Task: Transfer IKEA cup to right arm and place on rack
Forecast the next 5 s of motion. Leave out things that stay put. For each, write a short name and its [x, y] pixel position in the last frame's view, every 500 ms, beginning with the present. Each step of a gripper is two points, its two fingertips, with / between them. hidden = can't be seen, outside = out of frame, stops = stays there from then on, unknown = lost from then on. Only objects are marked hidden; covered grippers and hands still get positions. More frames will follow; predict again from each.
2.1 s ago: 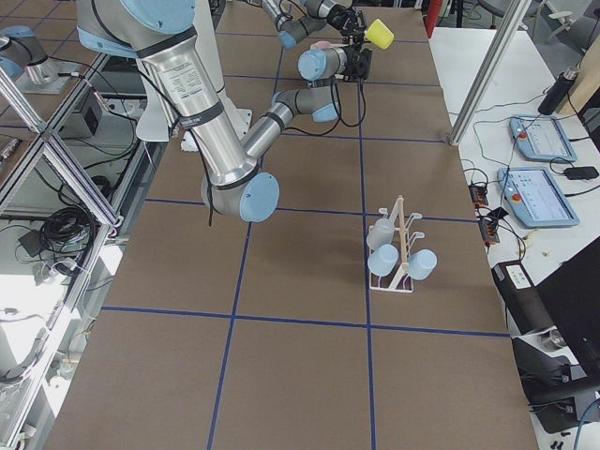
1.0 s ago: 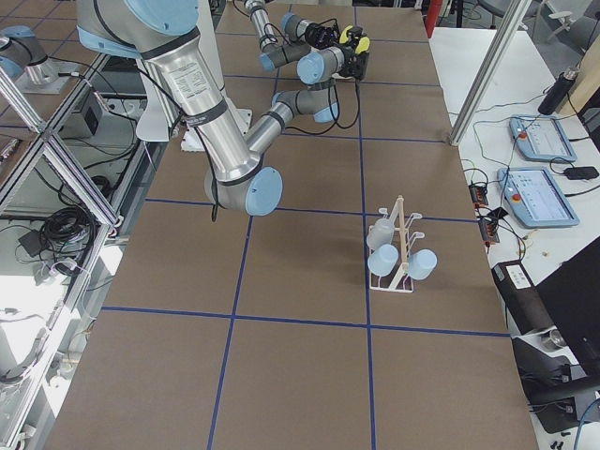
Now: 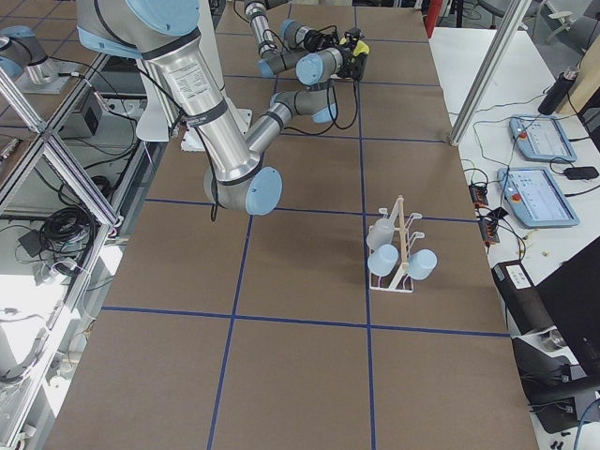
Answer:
yellow cup: [354, 47] [353, 48] [358, 47] [365, 47] [375, 50] [397, 79] [420, 109] [434, 142] [438, 179] [438, 195] [438, 211]
robot's left gripper: [345, 56]/[345, 55] [342, 57]/[343, 56] [341, 57]/[342, 56] [335, 63]/[345, 40] [333, 58]/[342, 33] [338, 63]/[344, 41] [341, 61]/[347, 49] [338, 39]/[342, 35] [332, 23]/[333, 26] [327, 20]/[326, 25] [327, 20]/[325, 25]
robot's right gripper: [362, 37]/[356, 63] [362, 38]/[357, 62] [363, 40]/[358, 59] [365, 40]/[360, 58] [386, 41]/[382, 61] [409, 66]/[405, 87] [429, 98]/[428, 118] [448, 137]/[453, 154] [448, 170]/[455, 185] [451, 200]/[459, 215] [451, 211]/[459, 226]

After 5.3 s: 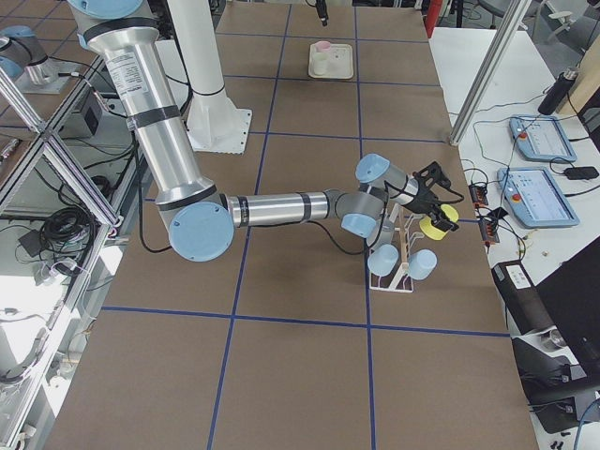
yellow cup: [439, 222] [436, 224] [432, 226] [429, 229] [425, 232] [423, 235] [421, 237] stops
robot's left gripper: [327, 20]/[325, 25] [327, 20]/[325, 25] [326, 20]/[325, 26] [326, 21]/[324, 26] [326, 21]/[324, 27] [326, 22]/[325, 27] [325, 22]/[324, 28] [324, 22]/[321, 30] [323, 29]/[319, 37] [327, 34]/[323, 42] [327, 38]/[324, 44]
robot's right gripper: [448, 213]/[456, 228] [444, 214]/[452, 229] [442, 216]/[450, 231] [438, 219]/[446, 234] [434, 222]/[442, 237] [428, 220]/[439, 241] [431, 206]/[443, 228] [435, 174]/[447, 198] [422, 141]/[427, 168] [419, 123]/[421, 152] [417, 123]/[419, 152]

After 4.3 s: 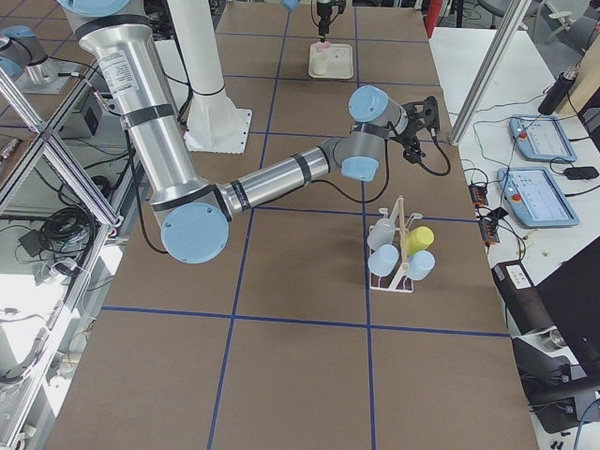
pale pink cup: [322, 52] [322, 52] [322, 52] [322, 52] [322, 52] [341, 35] [362, 16] [377, 11] [382, 17] [381, 14] [378, 13]
robot's left gripper: [326, 33]/[322, 41] [327, 36]/[324, 44] [327, 38]/[325, 45] [327, 41]/[325, 46] [324, 43]/[324, 44] [333, 28]/[333, 28] [359, 4]/[359, 4] [373, 4]/[374, 4] [375, 18]/[375, 18] [372, 24]/[373, 24] [368, 15]/[369, 14]
robot's right gripper: [420, 127]/[423, 156] [417, 123]/[419, 152] [417, 122]/[418, 151] [415, 121]/[417, 150] [415, 120]/[417, 149] [414, 116]/[416, 145] [407, 107]/[408, 136] [398, 89]/[396, 117] [380, 65]/[374, 92] [362, 42]/[357, 68] [355, 29]/[350, 55]

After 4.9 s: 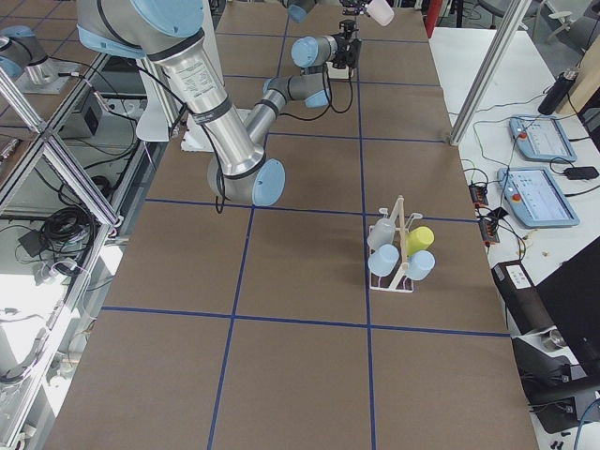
pale pink cup: [380, 11] [370, 19] [361, 26] [353, 32] [348, 37] [346, 39] stops
robot's left gripper: [370, 16]/[370, 15] [360, 20]/[361, 20] [350, 29]/[350, 28] [341, 38]/[341, 37] [337, 41]/[337, 41] [334, 43]/[334, 43] [331, 45]/[331, 45] [330, 46]/[330, 45] [329, 46]/[330, 45] [328, 47]/[329, 45] [323, 51]/[332, 38]

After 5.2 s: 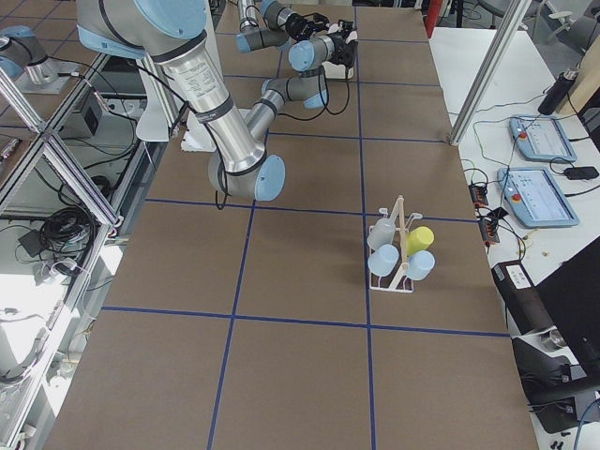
pale pink cup: [345, 39] [365, 44] [382, 61] [398, 89] [404, 123] [404, 148] [395, 168] [385, 187] [386, 194] stops
robot's left gripper: [319, 53]/[332, 34] [319, 53]/[332, 31] [320, 55]/[330, 35] [328, 51]/[338, 38] [326, 44]/[334, 38] [324, 34]/[330, 32] [320, 28]/[325, 29] stops
robot's right gripper: [355, 29]/[351, 46] [373, 29]/[370, 48] [397, 47]/[393, 67] [411, 79]/[409, 99] [422, 109]/[423, 129] [418, 135]/[421, 153] [404, 163]/[406, 178] [398, 178]/[400, 192] [399, 187]/[401, 199] stops

